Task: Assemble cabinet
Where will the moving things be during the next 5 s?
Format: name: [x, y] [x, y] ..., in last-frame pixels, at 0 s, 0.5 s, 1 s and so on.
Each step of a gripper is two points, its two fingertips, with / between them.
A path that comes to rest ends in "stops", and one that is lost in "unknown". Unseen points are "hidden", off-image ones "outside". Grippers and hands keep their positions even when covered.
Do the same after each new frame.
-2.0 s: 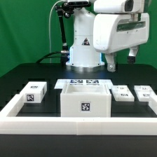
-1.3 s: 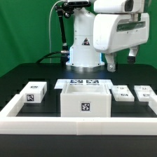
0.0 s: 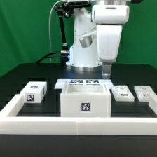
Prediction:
white cabinet body: [86, 99] [86, 99] [86, 99] [86, 99] [86, 99] [86, 99] [85, 99] [84, 98] [88, 101] [100, 105] [115, 107]
gripper: [107, 77]/[108, 70] [104, 79]/[104, 71] [96, 85]/[96, 76] [93, 86]/[94, 77] [91, 93]/[92, 84] [93, 96]/[93, 86] [93, 92]/[93, 90] [93, 91]/[93, 91] [95, 93]/[95, 93] [102, 96]/[102, 96] [116, 99]/[116, 98]

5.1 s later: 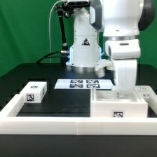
white cabinet body: [117, 107] [125, 108] [133, 108] stops
gripper: [120, 99]/[119, 98] [134, 100]/[134, 99] [136, 100]/[135, 99] [138, 104]/[132, 95] [138, 104]/[132, 94] [138, 83]/[133, 76] [138, 80]/[136, 74] [147, 82]/[144, 75] [147, 90]/[144, 82] [145, 93]/[143, 88] [144, 91]/[143, 91]

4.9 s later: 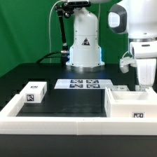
white cabinet door with handle: [146, 93] [145, 93] [141, 83] [138, 82] [136, 82] [135, 83] [135, 84] [135, 85] [138, 88] [139, 89] [142, 93]
gripper: [144, 91]/[143, 91] [142, 90]/[142, 89] [139, 79]/[138, 78] [135, 80]/[135, 79] [133, 80]/[133, 80] [132, 80]/[132, 80] [132, 81]/[132, 81] [132, 83]/[132, 82] [135, 85]/[134, 84] [135, 87]/[135, 86] [138, 91]/[138, 90]

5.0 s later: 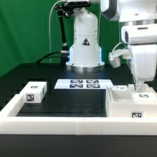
white cabinet door with handle: [142, 93] [144, 96] stops
gripper: [138, 91]/[138, 90] [141, 95]/[140, 94] [142, 97]/[140, 93] [143, 100]/[138, 90] [143, 100]/[138, 90] [142, 87]/[137, 79] [134, 78]/[130, 72] [133, 78]/[131, 72] [130, 80]/[128, 74] [125, 85]/[123, 77] [124, 93]/[123, 84]

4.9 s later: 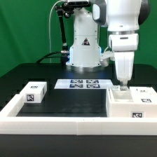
white cabinet door with handle: [123, 93] [123, 93] [123, 93] [122, 93] [122, 87] [121, 80] [117, 80] [117, 83] [117, 85] [116, 82] [117, 81]
gripper: [124, 91]/[123, 83] [123, 94]/[122, 86] [123, 91]/[123, 90] [123, 91]/[123, 90] [123, 85]/[123, 84] [122, 76]/[122, 76] [118, 76]/[118, 76] [117, 81]/[118, 81] [118, 81]/[118, 81] [118, 77]/[118, 76] [119, 76]/[119, 76]

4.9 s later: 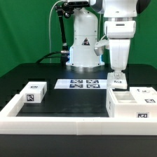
white cabinet door with handle: [117, 81] [118, 80] [118, 82] [119, 83] [120, 84] [120, 85] [119, 86] [121, 88] [123, 93] [125, 97] [125, 98]
gripper: [118, 77]/[118, 76] [118, 77]/[118, 76] [119, 79]/[119, 78] [120, 80]/[120, 79] [120, 80]/[120, 79] [120, 82]/[119, 81] [119, 83]/[119, 82] [121, 86]/[120, 85] [120, 89]/[120, 88] [124, 94]/[123, 94] [125, 97]/[121, 91]

